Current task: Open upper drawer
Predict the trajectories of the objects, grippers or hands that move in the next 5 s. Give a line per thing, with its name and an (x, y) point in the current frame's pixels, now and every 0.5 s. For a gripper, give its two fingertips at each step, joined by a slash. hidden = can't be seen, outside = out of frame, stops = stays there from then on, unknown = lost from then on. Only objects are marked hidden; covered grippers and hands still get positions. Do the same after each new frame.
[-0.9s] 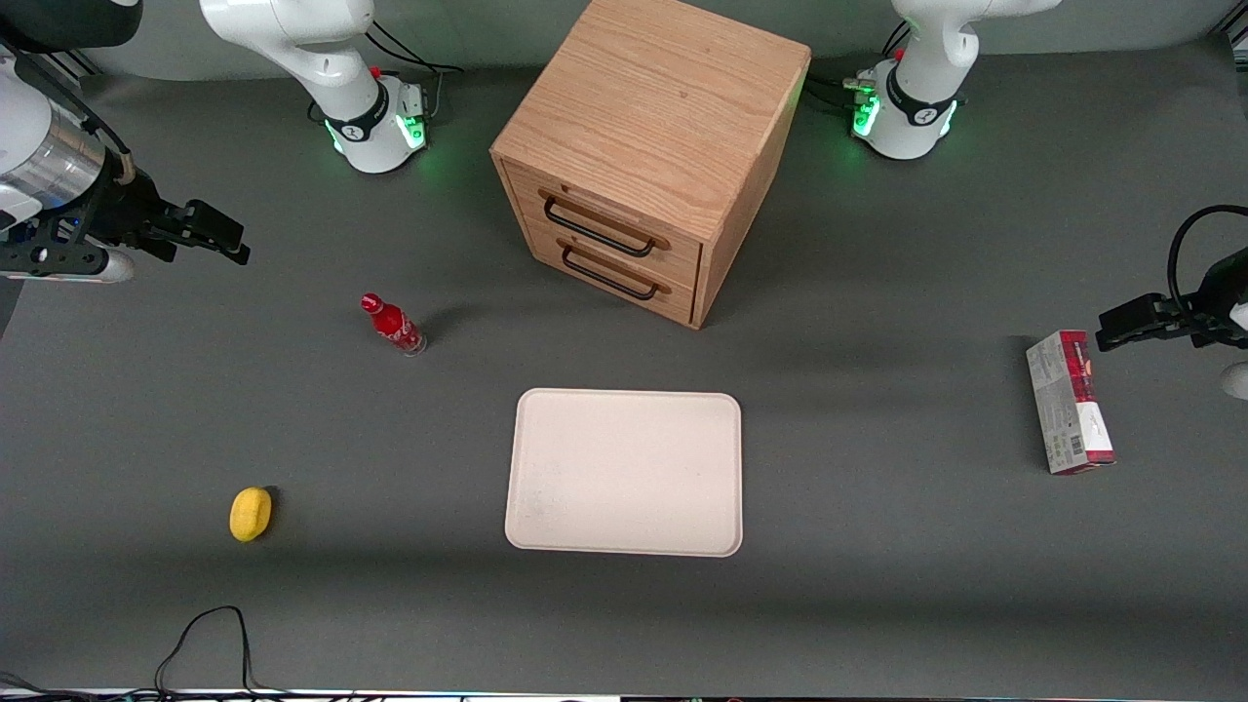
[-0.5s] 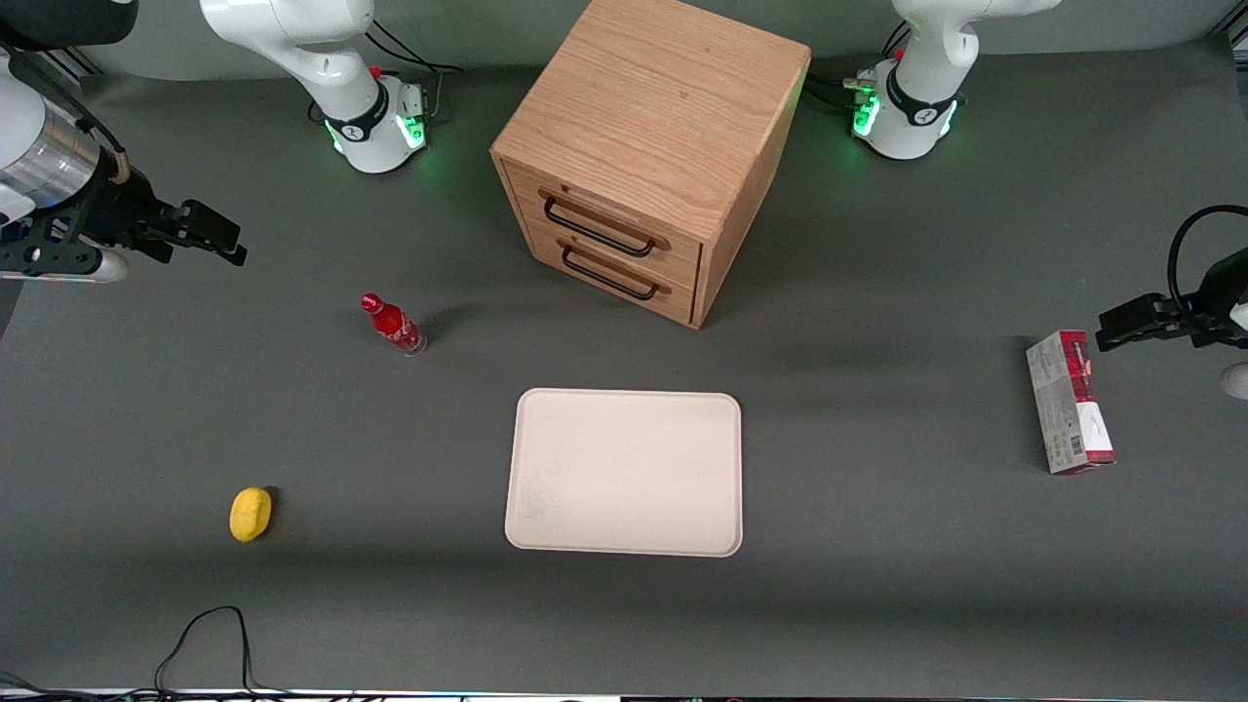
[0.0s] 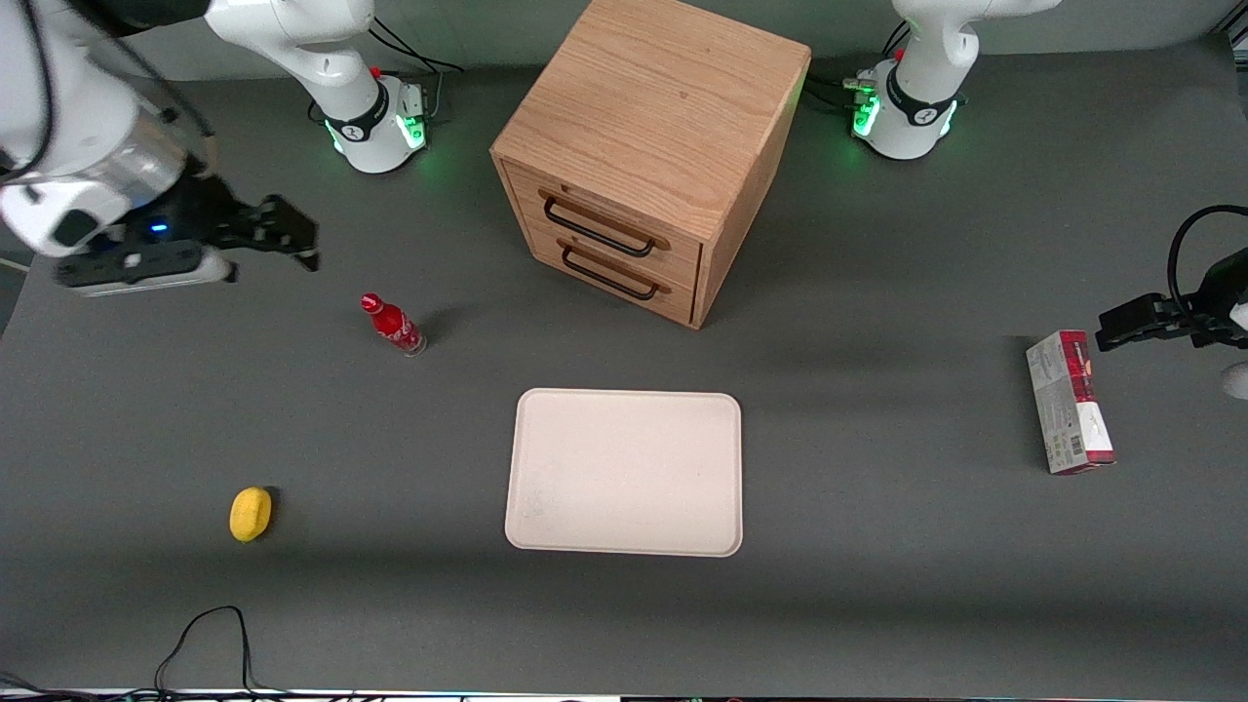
wooden upper drawer with black handle: (642, 150) (642, 150) (642, 150) (642, 150) (641, 151) (637, 159) (627, 177) (597, 229) (568, 281) (558, 298) (558, 298)
gripper: (237, 275)/(313, 265) (427, 226)/(497, 188) (535, 201)/(581, 145) (550, 251)/(582, 192) (564, 276)/(594, 222) (567, 288)/(596, 235) (546, 325)/(574, 271) (482, 407)/(516, 353) (457, 440)/(495, 387) (440, 455)/(481, 401) (341, 468)/(402, 412)

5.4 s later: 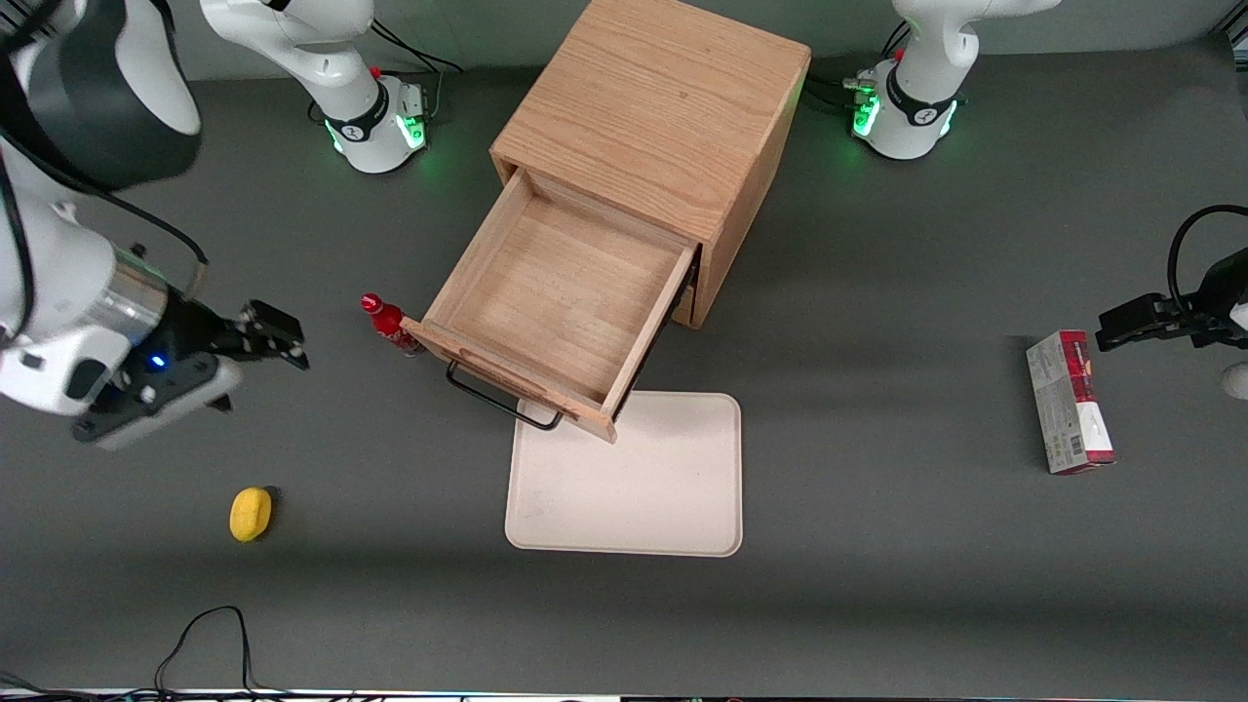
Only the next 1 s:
gripper: (230, 399)/(302, 362) (182, 262)/(256, 247) (156, 249)/(229, 242)

